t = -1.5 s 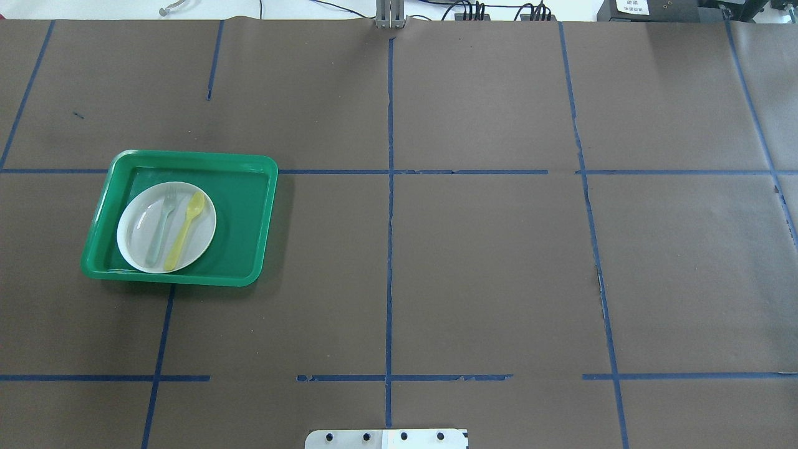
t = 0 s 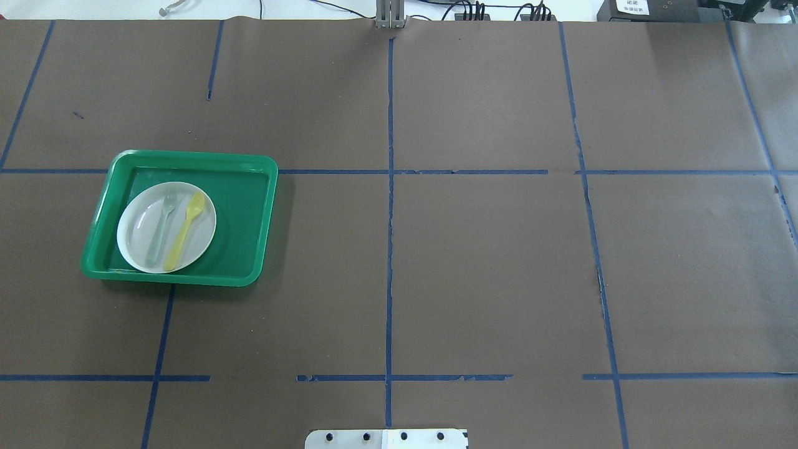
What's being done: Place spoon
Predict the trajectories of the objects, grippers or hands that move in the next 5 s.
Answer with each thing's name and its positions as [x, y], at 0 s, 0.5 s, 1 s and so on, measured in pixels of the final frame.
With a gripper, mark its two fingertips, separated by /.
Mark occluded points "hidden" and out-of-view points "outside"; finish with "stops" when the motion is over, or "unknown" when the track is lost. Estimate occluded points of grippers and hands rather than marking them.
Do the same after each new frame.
yellow plastic spoon: [186, 229] [186, 229] [186, 229] [186, 229] [186, 229] [186, 229] [186, 229] [186, 229] [188, 228] [203, 220] [233, 221]
robot's left gripper: outside [62, 168]/[112, 171] [137, 190]/[179, 196] [154, 201]/[188, 206] [160, 207]/[192, 212] [167, 216]/[198, 221] [171, 221]/[200, 226] [176, 226]/[199, 229] [189, 227]/[193, 227] [202, 217]/[206, 217] [231, 219]/[235, 219]

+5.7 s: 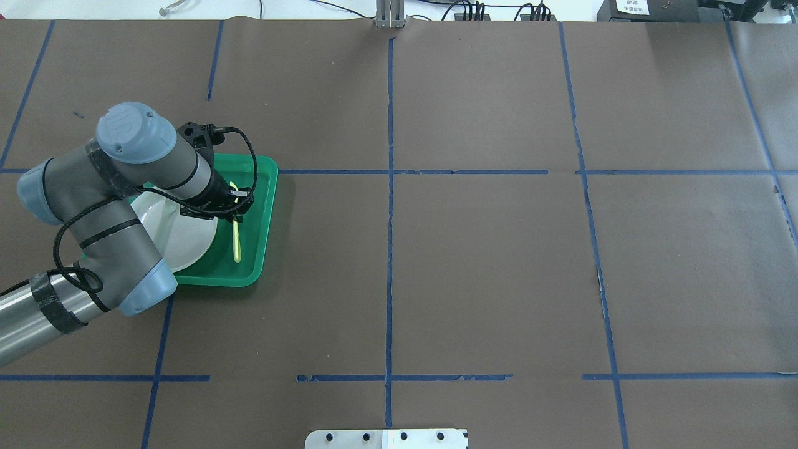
robot's left gripper: [234, 221]/[238, 220] [231, 219]/[237, 218] [218, 206]/[247, 203] [133, 124]/[173, 122] outside outside outside outside outside outside outside

